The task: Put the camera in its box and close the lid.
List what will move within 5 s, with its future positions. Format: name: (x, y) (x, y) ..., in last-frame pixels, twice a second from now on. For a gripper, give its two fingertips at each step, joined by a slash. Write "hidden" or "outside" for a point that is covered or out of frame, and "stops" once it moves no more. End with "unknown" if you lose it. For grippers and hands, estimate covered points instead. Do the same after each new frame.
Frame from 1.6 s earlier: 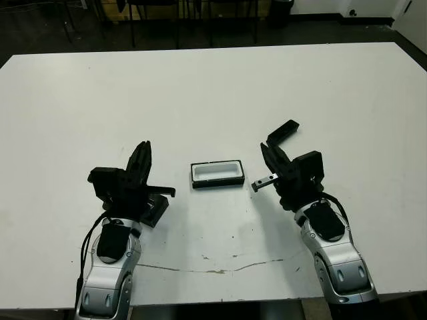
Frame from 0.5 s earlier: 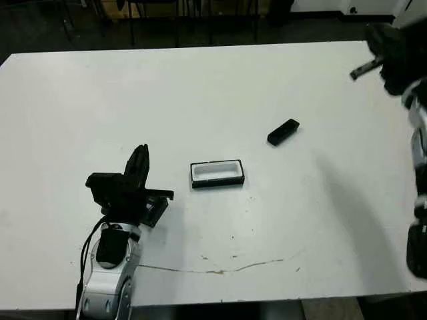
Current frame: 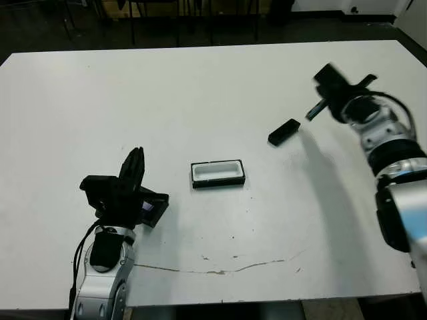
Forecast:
black bar-shaped camera: (283, 133) (279, 135) (275, 137) (273, 136) (273, 136) (256, 133) (248, 131) stops
left gripper: (136, 148)/(141, 147) (135, 151)/(141, 150) (135, 153)/(140, 153) (137, 153)/(143, 153) (140, 154)/(145, 153) (143, 155)/(148, 155) (143, 156)/(148, 156) (144, 156)/(149, 155) (144, 151)/(149, 151) stops
right gripper: (317, 87)/(320, 85) (303, 109)/(306, 107) (290, 128)/(293, 126) (285, 131)/(288, 129) (284, 135)/(286, 132) (262, 137)/(264, 133) (253, 133)/(256, 131) (282, 108)/(286, 105) (232, 121)/(262, 111) (232, 106)/(274, 97) (239, 109)/(284, 107)

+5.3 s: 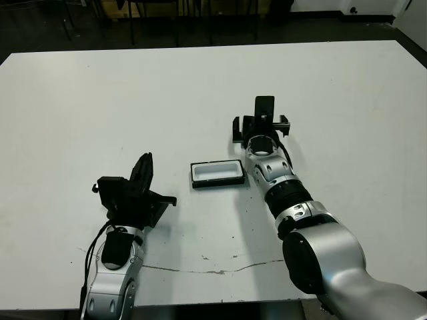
black bar-shaped camera: (248, 131) (248, 131) (248, 131) (248, 131) (255, 132) (254, 134) (256, 119) (256, 95) (232, 111) (229, 129) (227, 147)
left gripper: (146, 153)/(151, 153) (146, 155)/(151, 154) (147, 155)/(151, 154) (147, 157)/(152, 156) (147, 158)/(152, 157) (147, 158)/(152, 157) (148, 158)/(153, 157) (149, 157)/(154, 157) (139, 157)/(143, 157) stops
right gripper: (238, 117)/(282, 115) (234, 118)/(278, 116) (238, 127)/(283, 127) (240, 129)/(278, 129) (248, 129)/(268, 129) (248, 131)/(262, 131) (250, 121)/(263, 119) (249, 102)/(264, 94) (228, 121)/(232, 102) (228, 138)/(228, 120) (228, 155)/(224, 137)

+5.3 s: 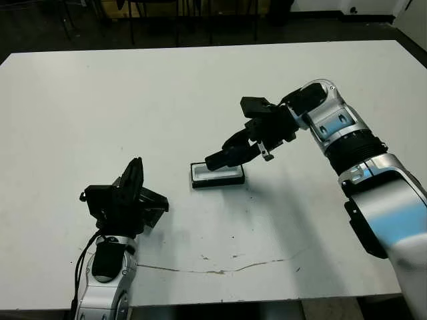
black bar-shaped camera: (225, 158) (225, 163) (223, 166) (220, 169) (214, 171) stops
right gripper: (228, 165)/(222, 148) (226, 170)/(221, 152) (223, 173)/(218, 156) (220, 175)/(215, 159) (214, 177)/(210, 160) (213, 182)/(206, 163) (223, 185)/(209, 156) (240, 158)/(228, 114) (236, 127)/(245, 80) (219, 132)/(239, 102) (213, 140)/(220, 128)

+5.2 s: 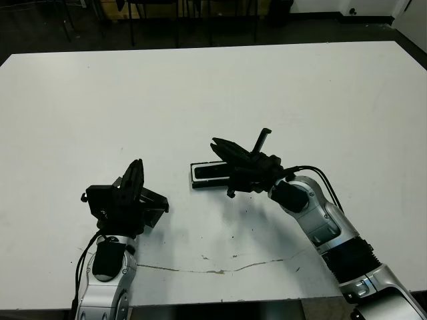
black box lid with printed picture: (135, 201) (135, 201) (135, 201) (135, 201) (135, 201) (135, 201) (135, 201) (133, 204) (129, 210) (124, 218) (124, 227)
left gripper: (136, 160)/(141, 159) (137, 160)/(141, 160) (136, 160)/(141, 160) (132, 158)/(136, 157) (115, 132)/(120, 134) (114, 114)/(118, 118) (143, 151)/(144, 154) (142, 178)/(141, 180) (129, 192)/(128, 195) (118, 203)/(117, 206) (112, 215)/(110, 218)
right gripper: (210, 144)/(213, 138) (213, 155)/(215, 150) (225, 161)/(226, 156) (260, 141)/(263, 135) (296, 118)/(301, 114) (304, 132)/(308, 129) (303, 138)/(308, 135) (306, 142)/(311, 139) (304, 145)/(309, 142) (300, 147)/(304, 144) (297, 148)/(302, 145)

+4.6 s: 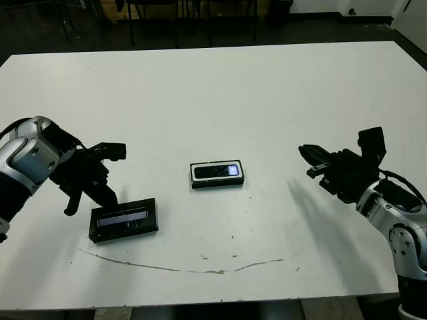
black box lid with printed picture: (123, 220) (124, 229) stops
left gripper: (116, 205)/(115, 209) (111, 217)/(109, 221) (107, 216)/(105, 219) (78, 148)/(81, 152) (81, 131)/(93, 144) (105, 157)/(129, 193) (121, 177)/(140, 228) (127, 193)/(141, 244) (131, 207)/(143, 255) (131, 211)/(142, 256) (129, 213)/(142, 259)

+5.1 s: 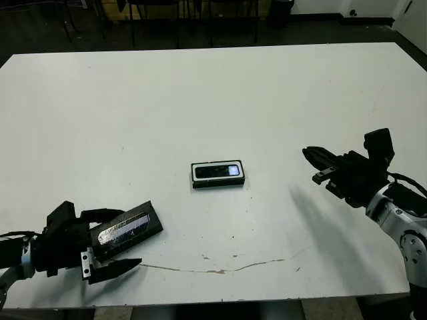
black box lid with printed picture: (125, 231) (128, 234) (131, 210) (138, 171) (158, 163) (179, 156) (193, 156) (202, 162) (211, 167) (213, 168) (215, 169)
left gripper: (129, 214)/(142, 260) (127, 219)/(139, 254) (129, 198)/(142, 221) (136, 161)/(150, 181) (156, 154)/(168, 172) (177, 147)/(186, 162) (190, 148)/(199, 162) (200, 153)/(208, 169) (209, 158)/(218, 175) (211, 161)/(219, 177) (213, 163)/(221, 179)
right gripper: (302, 150)/(308, 147) (303, 150)/(307, 147) (302, 151)/(307, 148) (300, 153)/(305, 150) (300, 152)/(306, 150) (301, 151)/(306, 149) (302, 152)/(307, 149) (303, 153)/(308, 151) (305, 155)/(310, 152) (307, 158)/(312, 155) (310, 159)/(315, 156)

